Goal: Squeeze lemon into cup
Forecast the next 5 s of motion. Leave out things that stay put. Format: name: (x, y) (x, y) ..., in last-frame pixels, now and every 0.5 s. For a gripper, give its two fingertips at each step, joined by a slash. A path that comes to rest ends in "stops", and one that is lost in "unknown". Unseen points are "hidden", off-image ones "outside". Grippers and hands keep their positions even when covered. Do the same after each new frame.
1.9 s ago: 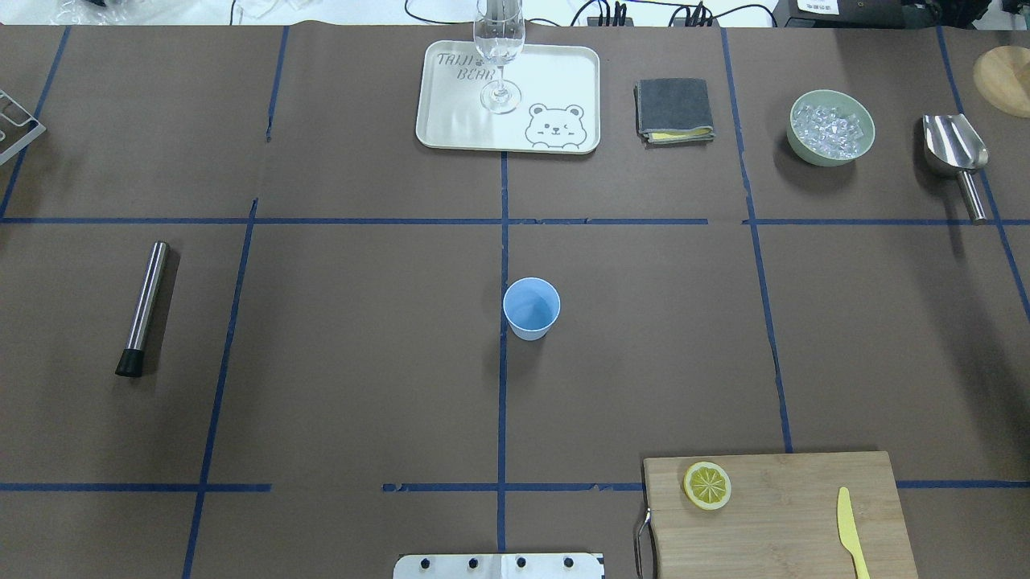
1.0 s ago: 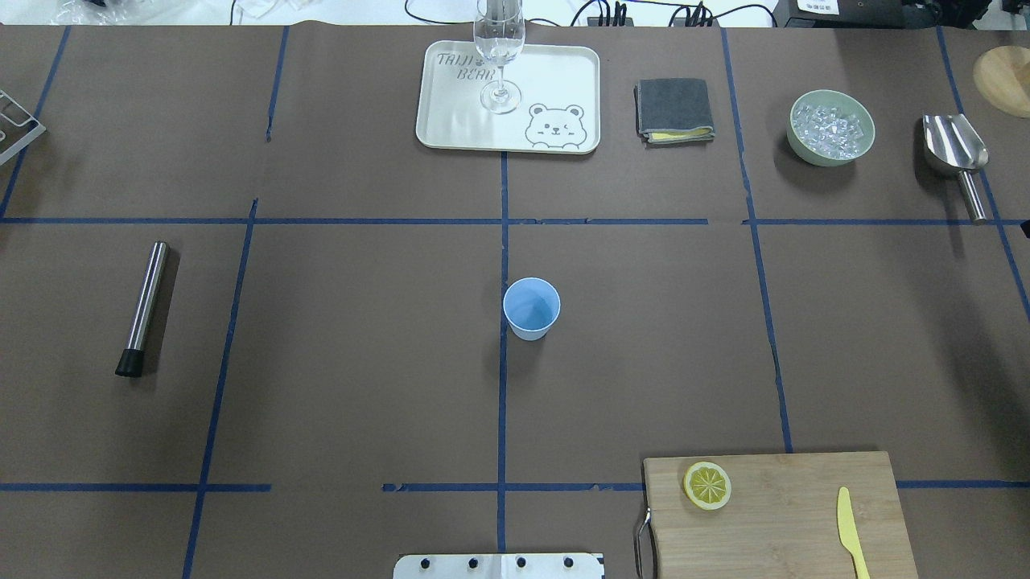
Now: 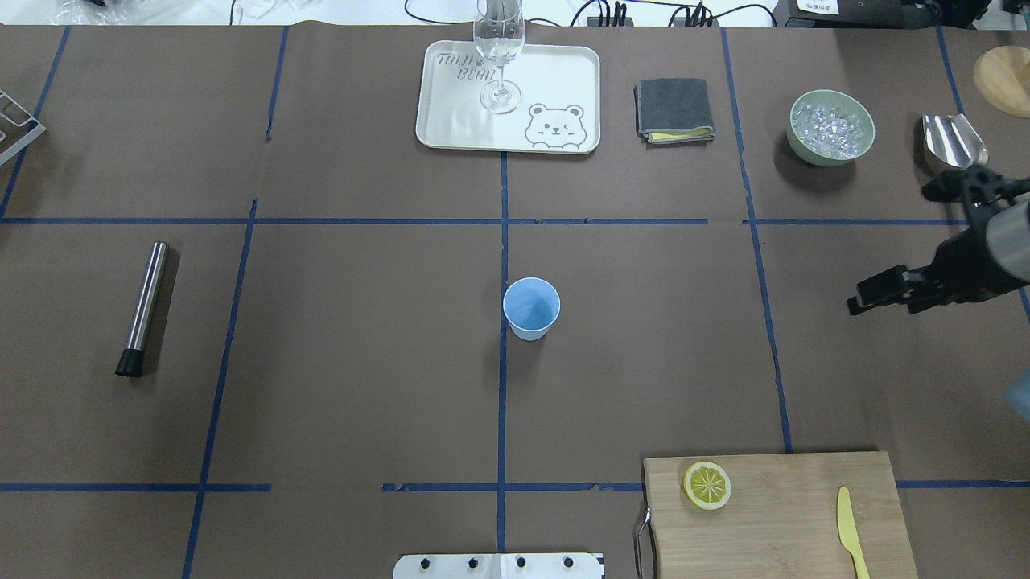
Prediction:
lemon slice: (708, 484) (708, 484) (708, 484) (708, 484) (708, 484) (708, 484) (708, 480) (709, 470) (713, 467) (717, 455) (689, 420)
robot's right gripper: (780, 358)/(839, 359) (690, 448)/(752, 455) (677, 491)/(744, 496) (676, 496)/(742, 499) (680, 494)/(740, 498) (683, 492)/(741, 496) (691, 482)/(734, 486) (698, 475)/(732, 478) (707, 475)/(730, 478) (712, 474)/(736, 476) (708, 443)/(733, 447)

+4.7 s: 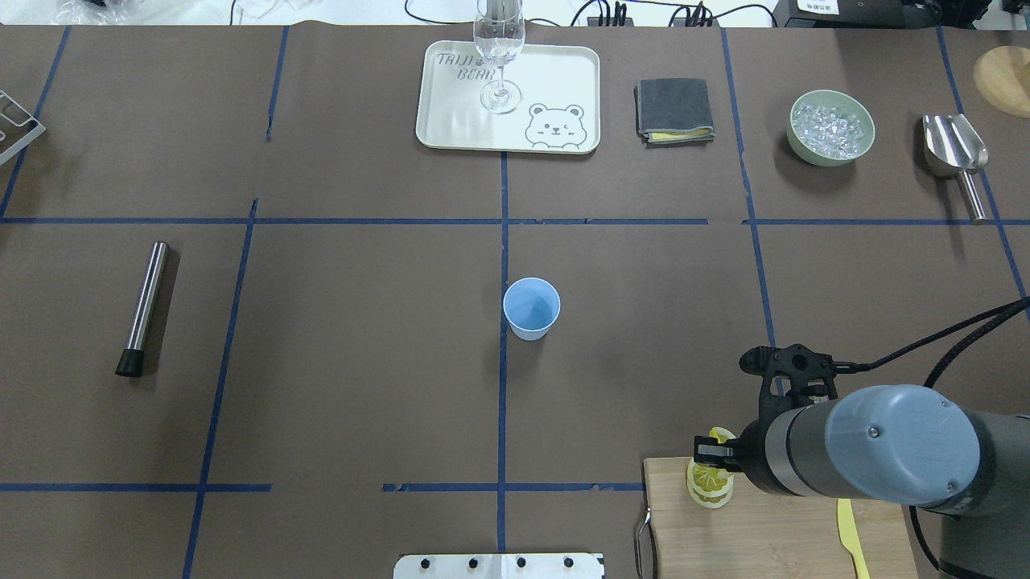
lemon slice: (719, 449) (660, 393) (601, 338) (562, 302) (538, 286) (534, 299) (531, 308) stops
robot's left gripper: outside outside outside outside outside outside outside outside (79, 243)/(131, 249) (124, 267)/(172, 274) (144, 275)/(162, 278)
robot's right gripper: (712, 460)/(737, 463) (681, 426)/(707, 431) (590, 344)/(615, 350) (536, 282)/(563, 290) (528, 287)/(561, 296) (521, 299)/(563, 310) (511, 298)/(571, 314) (558, 265)/(625, 286) (658, 233)/(726, 252) (673, 230)/(742, 248) (675, 230)/(744, 248)

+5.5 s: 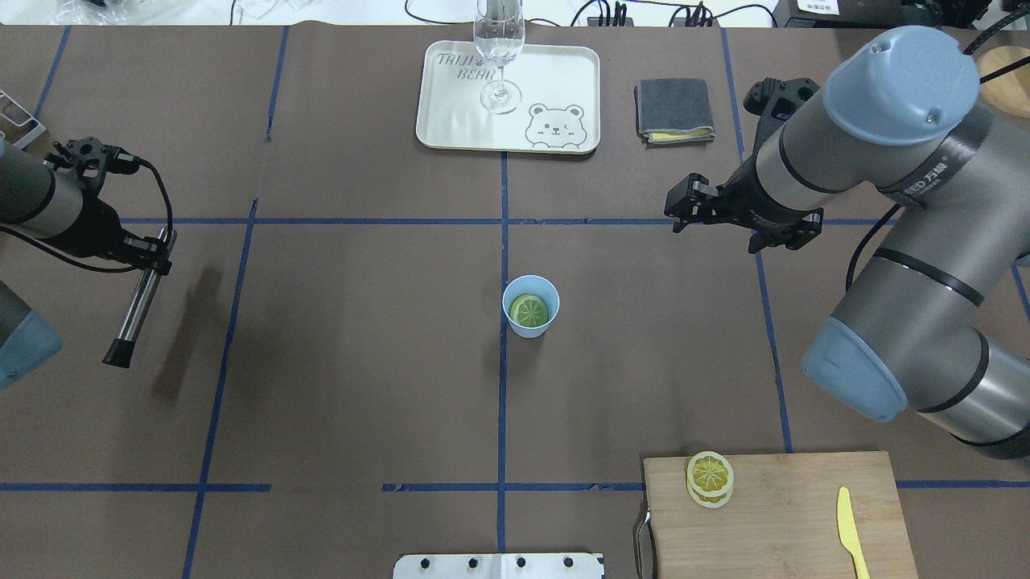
steel muddler with black tip: (140, 299) (205, 223) (357, 189) (460, 177) (494, 195) (528, 214) (539, 229) (540, 246) (541, 252) (545, 240) (550, 228)
robot's left gripper: (153, 263)/(170, 266) (196, 183)/(216, 185) (364, 153)/(385, 158) (466, 126)/(489, 132) (499, 152)/(521, 160) (525, 177)/(547, 186) (538, 204)/(559, 213) (540, 215)/(560, 224) (538, 219)/(557, 228) (538, 218)/(557, 227) (544, 179)/(566, 189)
robot's right gripper: (679, 227)/(748, 245) (690, 214)/(759, 233) (712, 203)/(782, 220) (732, 191)/(803, 207) (736, 187)/(807, 203) stops

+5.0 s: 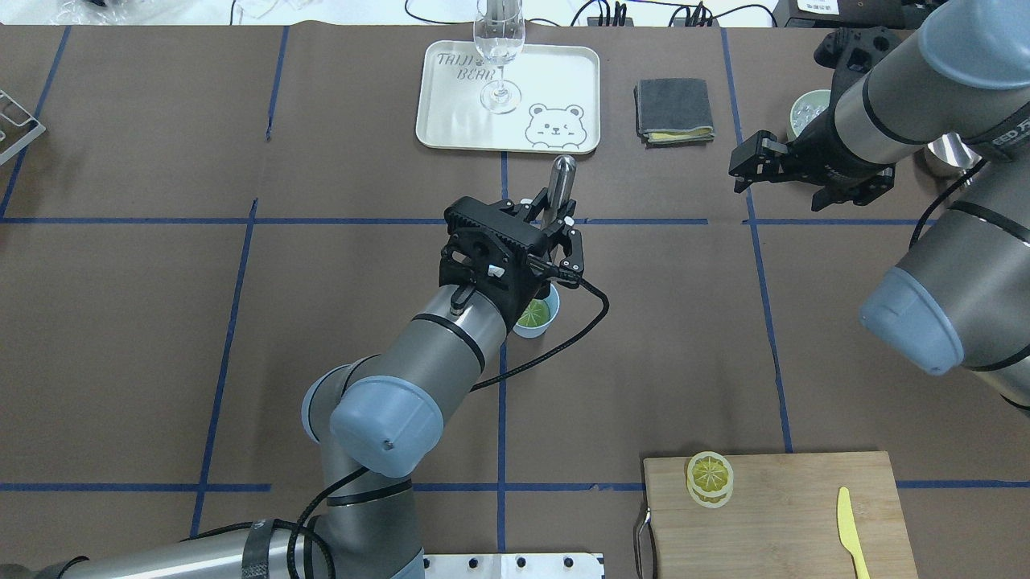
steel muddler with black tip: (550, 227) (465, 169) (236, 138) (133, 203) (114, 284) (128, 290) (133, 293) (138, 300) (143, 305) stops
robot's left gripper: (541, 174)/(563, 185) (408, 107)/(430, 116) (221, 92)/(241, 102) (121, 194)/(140, 200) (119, 251)/(139, 251) (132, 259)/(151, 258) (134, 261)/(152, 260) (144, 268)/(162, 268) (150, 276)/(174, 277) (103, 246)/(161, 254) outside
robot's right gripper: (741, 186)/(812, 202) (787, 175)/(860, 186) (875, 176)/(949, 180) (892, 186)/(966, 190) (889, 188)/(961, 193) (888, 188)/(959, 192) (889, 195)/(957, 200) (890, 203)/(958, 208) (890, 203)/(957, 208) (898, 197)/(966, 202) (943, 194)/(1011, 200)

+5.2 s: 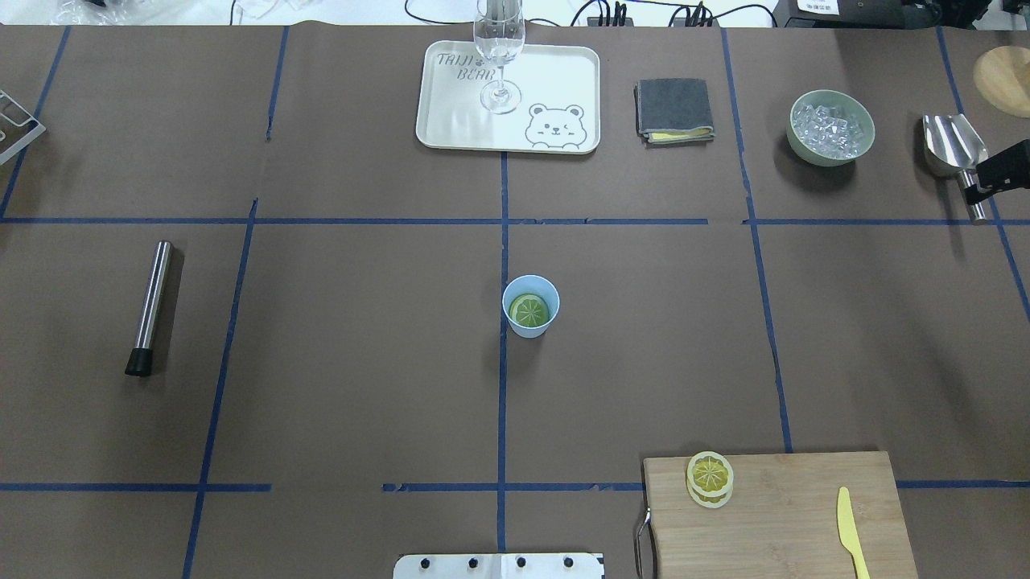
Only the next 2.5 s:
robot's right gripper: (976, 199)/outside outside stops

